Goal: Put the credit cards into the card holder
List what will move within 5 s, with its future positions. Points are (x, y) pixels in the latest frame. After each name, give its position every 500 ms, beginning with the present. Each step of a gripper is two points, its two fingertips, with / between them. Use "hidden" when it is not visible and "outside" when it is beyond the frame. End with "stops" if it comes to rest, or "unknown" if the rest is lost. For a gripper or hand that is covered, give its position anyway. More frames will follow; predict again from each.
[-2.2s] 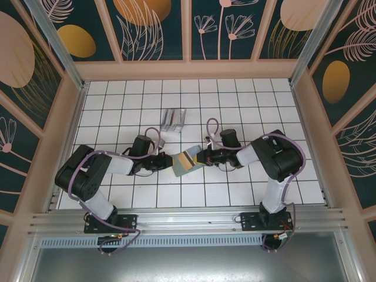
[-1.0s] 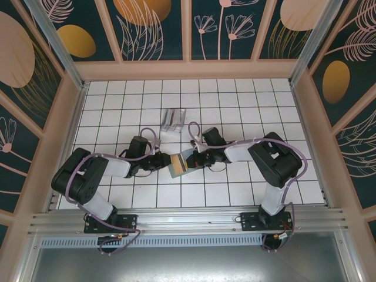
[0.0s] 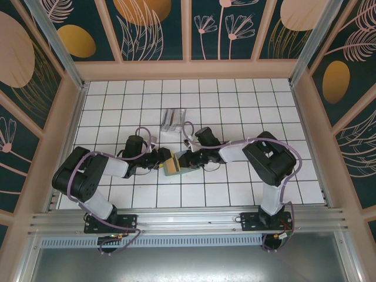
robot's left gripper: (168, 160)/(173, 155) (166, 156)/(171, 151) (165, 155)/(168, 152) (164, 155)/(166, 153) (160, 153)/(166, 149) (157, 153)/(164, 147) (146, 146)/(156, 136) (142, 137)/(153, 128) (156, 114)/(171, 109) (166, 113)/(181, 111) (172, 114)/(186, 113)
robot's right gripper: (178, 165)/(180, 166) (186, 158)/(191, 158) (187, 163)/(193, 163) (187, 163)/(189, 163) (184, 162)/(184, 162) (180, 159)/(181, 159) (165, 159)/(170, 159) (169, 147)/(175, 145) (214, 119)/(232, 121) (220, 122)/(237, 125) (221, 122)/(237, 125)

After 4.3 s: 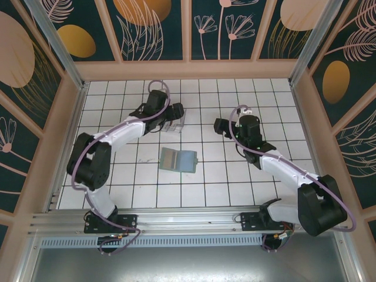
orange printed credit card: (172, 118) (173, 118) (175, 118) (176, 118) (177, 118) (178, 119) (181, 116) (185, 113) (196, 121) (196, 122) (190, 135)
robot's left gripper: (164, 112)/(179, 109) (169, 112)/(184, 111) (173, 115)/(186, 115) (178, 118)/(185, 117) (180, 115)/(185, 115) (179, 115)/(179, 115) (173, 110)/(174, 110) (179, 109)/(179, 109) (191, 117)/(191, 117) (190, 118)/(190, 118) (178, 121)/(184, 120)
robot's right gripper: (218, 120)/(236, 123) (220, 122)/(237, 125) (221, 122)/(237, 125) (221, 122)/(237, 125) (220, 123)/(236, 126) (220, 123)/(236, 126) (217, 124)/(231, 128) (194, 126)/(200, 126) (194, 124)/(196, 125) (196, 126)/(198, 127) (195, 134)/(195, 134)

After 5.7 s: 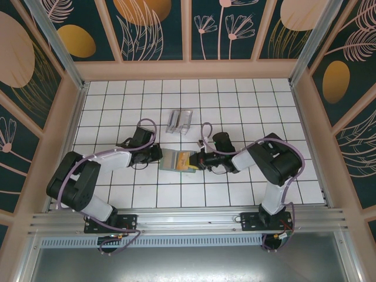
robot's right gripper: (186, 164)/(186, 164) (184, 163)/(184, 163) (189, 162)/(189, 162) (187, 162)/(187, 162) (188, 163)/(188, 163) (190, 161)/(190, 161) (187, 161)/(187, 161) (186, 161)/(186, 161) (182, 156)/(187, 159) (182, 160)/(186, 161) (178, 158)/(184, 160)

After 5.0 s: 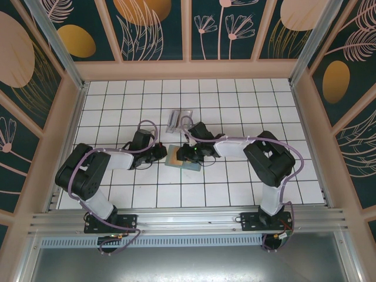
robot's left gripper: (166, 153)/(166, 153) (166, 153)/(167, 153) (167, 152)/(167, 152) (166, 154)/(167, 154) (167, 154)/(167, 154) (167, 154)/(167, 154) (166, 154)/(167, 154) (166, 155)/(167, 154) (166, 155)/(167, 155) (160, 156)/(165, 154) (153, 132)/(161, 130)
robot's right gripper: (178, 158)/(184, 160) (182, 159)/(185, 159) (176, 157)/(181, 158) (182, 158)/(190, 158) (190, 159)/(198, 160) (188, 159)/(195, 160) (186, 157)/(190, 158) (186, 154)/(186, 154) (178, 154)/(182, 155) (174, 152)/(182, 153) (194, 127)/(206, 128)

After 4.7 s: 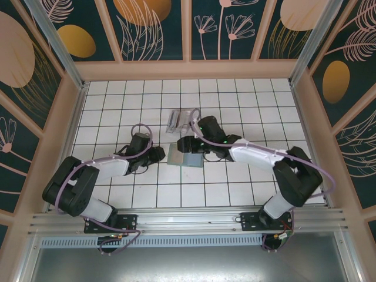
clear plastic card rack: (179, 122) (179, 122) (179, 122) (180, 122) (182, 123) (186, 123) (191, 124) stops
orange credit card: (179, 119) (179, 119) (179, 119) (179, 119) (181, 120) (186, 120) (191, 122) (192, 122) (192, 121) (192, 121) hidden
robot's left gripper: (156, 156)/(163, 153) (150, 128)/(160, 125) (135, 143)/(150, 135) (137, 146)/(153, 140) (138, 147)/(154, 140) (140, 149)/(155, 143) (141, 147)/(156, 142) (141, 146)/(157, 140) stops
robot's right gripper: (178, 146)/(186, 146) (192, 121)/(202, 123) (175, 111)/(189, 113) (179, 117)/(193, 117) (184, 117)/(195, 117) (188, 117)/(200, 116) (193, 119)/(205, 118) (193, 121)/(207, 119) stops

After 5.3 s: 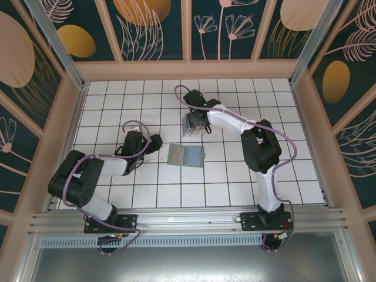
robot's right gripper: (196, 121)/(210, 118) (200, 119)/(213, 116) (203, 118)/(208, 117) (204, 119)/(205, 119) (206, 117)/(206, 117) (205, 119)/(205, 119) (202, 120)/(202, 120) (200, 120)/(202, 120) (199, 119)/(201, 119) (201, 119)/(202, 119) (207, 127)/(207, 127)

